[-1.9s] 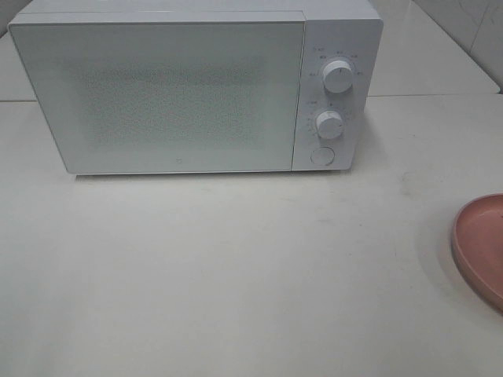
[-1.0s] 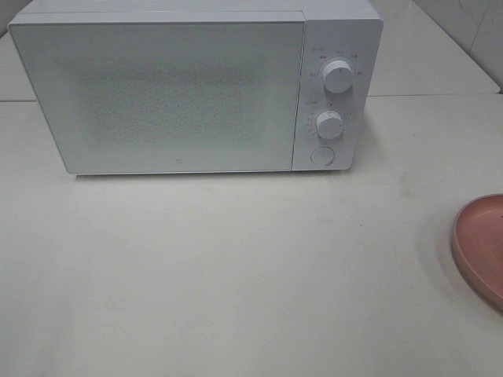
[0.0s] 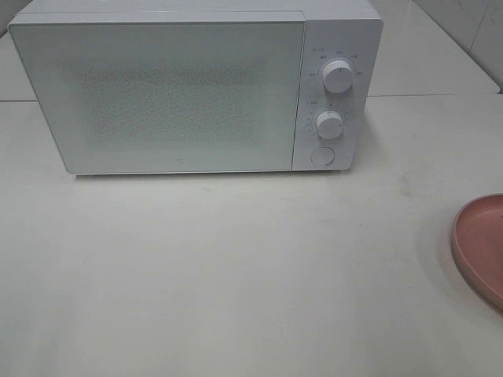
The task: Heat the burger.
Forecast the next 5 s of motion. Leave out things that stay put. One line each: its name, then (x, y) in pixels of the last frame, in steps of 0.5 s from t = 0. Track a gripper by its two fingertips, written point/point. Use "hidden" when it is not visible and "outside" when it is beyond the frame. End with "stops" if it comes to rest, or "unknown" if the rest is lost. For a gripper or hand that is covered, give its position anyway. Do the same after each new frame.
black robot gripper: outside outside outside (458, 127)/(461, 116) (443, 136)/(446, 125) (388, 159)/(393, 150) (348, 169)/(355, 163) (336, 168)/(343, 164) (335, 163)/(342, 163) (351, 160)/(354, 164) (355, 162)/(356, 168)

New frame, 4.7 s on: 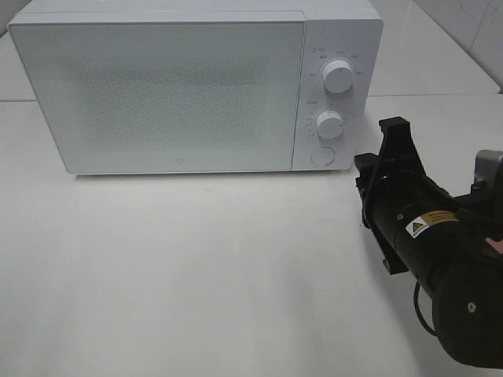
white microwave door: (167, 97) (167, 97) (167, 97) (167, 97) (167, 97) (167, 97) (167, 97) (167, 97) (167, 97) (155, 127) (124, 156)
black robot gripper: (359, 159)/(361, 166) (352, 163)/(353, 169) (344, 167)/(346, 173) (336, 167)/(337, 173) (326, 162)/(327, 168) (318, 157)/(320, 163) (320, 154)/(321, 159) stops

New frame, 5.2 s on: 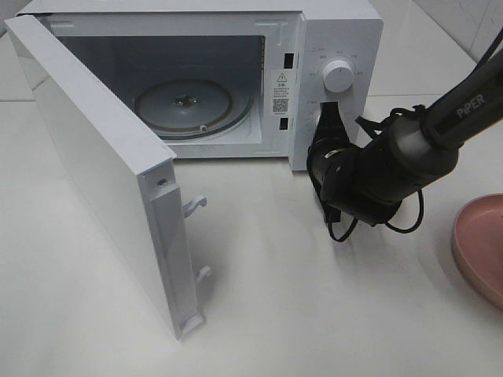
black robot gripper: (319, 152)/(321, 158) (324, 147)/(326, 152) (334, 149)/(336, 155) (345, 164)/(347, 170) (347, 187)/(352, 190) (358, 219)/(369, 219) (389, 242)/(413, 236) (429, 258)/(468, 243) (450, 262)/(488, 248) (449, 262)/(486, 248) (442, 267)/(479, 254)

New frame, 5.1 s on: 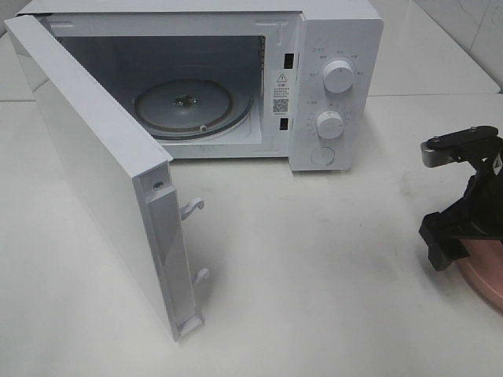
pink plate: (501, 255) (501, 255) (501, 255) (501, 255) (501, 253) (501, 250) (501, 248) hidden (501, 242) (501, 241) (489, 242)
black robot gripper: (439, 268)/(476, 255) (428, 276)/(479, 257) (431, 282)/(482, 265) (459, 276)/(477, 267) (469, 281)/(482, 269) (485, 286)/(495, 274) (498, 290)/(501, 277) (501, 292)/(501, 279) (501, 296)/(501, 283) (501, 301)/(501, 287) (483, 306)/(488, 292)

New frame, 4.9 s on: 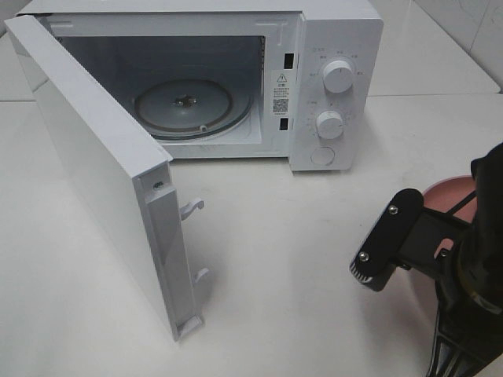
pink plate: (495, 242) (466, 244) (432, 241) (395, 234) (368, 234) (350, 232) (337, 223) (327, 213) (327, 213) (321, 208) (314, 200)
burger: hidden hidden (446, 207) (398, 198) (365, 197) (342, 194) (325, 183) (314, 172) (312, 172) (306, 168) (300, 162)
black robot gripper: (487, 306)/(493, 291) (466, 309)/(470, 295) (443, 307)/(446, 293) (420, 299)/(422, 285) (405, 295)/(406, 280) (396, 287)/(398, 273) (387, 273)/(389, 260) (380, 260)/(382, 246) (383, 254)/(385, 241) (381, 246)/(382, 233) (376, 235)/(378, 223)

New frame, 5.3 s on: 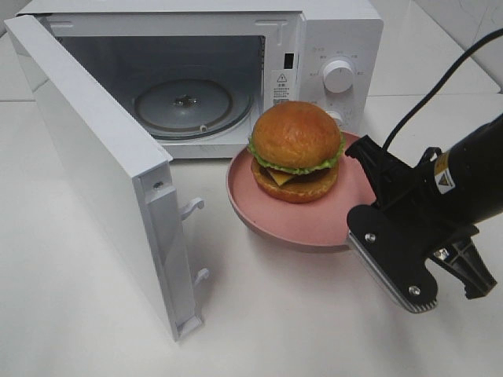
pink plate: (309, 189) (283, 176) (261, 168) (241, 162) (224, 157) (207, 144) (193, 129) (187, 117) (190, 108) stops
burger: (296, 152) (274, 137) (254, 131) (235, 128) (218, 124) (200, 116) (187, 100) (185, 87) (189, 77) (188, 74) (183, 75)
black robot gripper: (370, 224)/(372, 211) (343, 210)/(344, 198) (316, 201)/(318, 189) (290, 194)/(292, 182) (269, 184)/(271, 172) (247, 168)/(248, 156) (226, 152)/(227, 141) (212, 140)/(214, 130) (207, 132)/(209, 122) (202, 131)/(203, 121) (197, 133)/(199, 123)

